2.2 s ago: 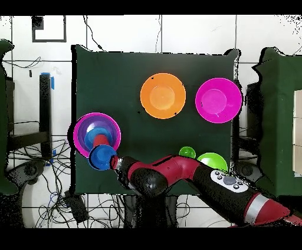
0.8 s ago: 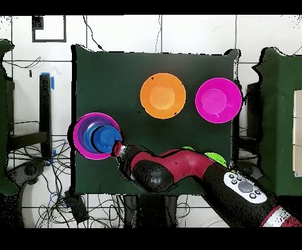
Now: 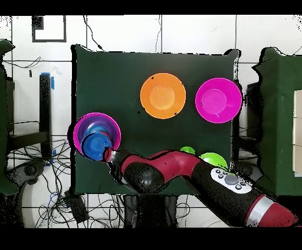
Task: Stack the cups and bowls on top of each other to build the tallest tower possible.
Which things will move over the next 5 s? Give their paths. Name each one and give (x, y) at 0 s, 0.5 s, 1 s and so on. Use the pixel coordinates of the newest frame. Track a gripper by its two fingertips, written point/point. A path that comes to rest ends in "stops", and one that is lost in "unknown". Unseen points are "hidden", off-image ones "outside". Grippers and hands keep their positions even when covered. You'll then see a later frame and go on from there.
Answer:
blue cup: (97, 146) (98, 148) (102, 146) (101, 149) (98, 152) (96, 153) (97, 151) (101, 148) (108, 141) (108, 137) (103, 139)
gripper: (108, 149)/(108, 149) (110, 150)/(110, 150) (115, 149)/(115, 149) (113, 152)/(113, 152) (109, 155)/(109, 155) (108, 154)/(108, 154) (108, 153)/(108, 153) (113, 150)/(113, 150) (122, 141)/(122, 141) (119, 140)/(119, 140) (113, 141)/(113, 141)

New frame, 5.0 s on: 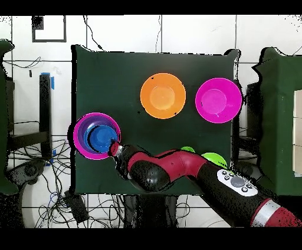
blue cup: (103, 139) (99, 139) (98, 139) (99, 138) (100, 137) (105, 134) (114, 131) stops
gripper: (114, 141)/(114, 141) (110, 142)/(110, 142) (109, 142)/(109, 142) (110, 141)/(110, 141) (110, 140)/(110, 140) (107, 139)/(115, 142) (113, 138)/(121, 141) (117, 135)/(126, 137) (114, 136)/(123, 138) (113, 136)/(122, 138) (123, 122)/(133, 126)

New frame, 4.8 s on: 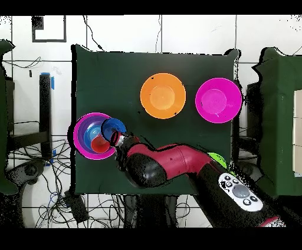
gripper: (117, 129)/(126, 131) (134, 118)/(144, 123) (144, 98)/(155, 104) (157, 78)/(170, 83) (150, 92)/(161, 98) (137, 109)/(146, 114) (121, 122)/(130, 126) (110, 125)/(119, 129) (109, 127)/(118, 131) (114, 132)/(123, 135) (115, 133)/(124, 137)

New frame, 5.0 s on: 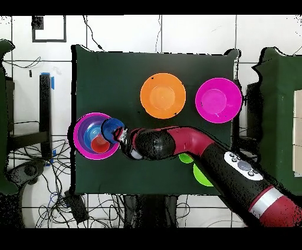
gripper: (115, 133)/(124, 137) (111, 139)/(120, 143) (110, 140)/(118, 145) (103, 142)/(112, 147) (94, 144)/(103, 148) (98, 145)/(107, 149) (108, 142)/(116, 146) (107, 141)/(115, 145) (105, 141)/(113, 145) (105, 142)/(113, 146) (104, 144)/(111, 148)

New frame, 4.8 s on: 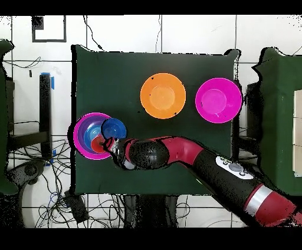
gripper: (104, 144)/(112, 148) (102, 144)/(110, 148) (100, 147)/(108, 151) (102, 146)/(110, 149) (110, 141)/(118, 145) (112, 143)/(120, 148) (106, 147)/(115, 151) (95, 147)/(104, 150) (91, 135)/(100, 139) (95, 125)/(104, 130) (103, 127)/(112, 132)

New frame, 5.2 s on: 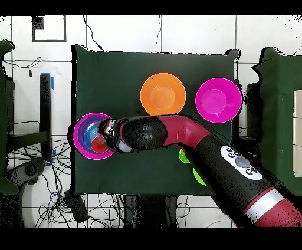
gripper: (103, 128)/(113, 133) (98, 126)/(107, 131) (94, 123)/(103, 128) (100, 118)/(109, 123) (104, 116)/(112, 121) (104, 119)/(113, 123) (108, 122)/(111, 124) (111, 123)/(111, 123) (113, 122)/(113, 122) (120, 115)/(120, 115) (120, 110)/(129, 114)

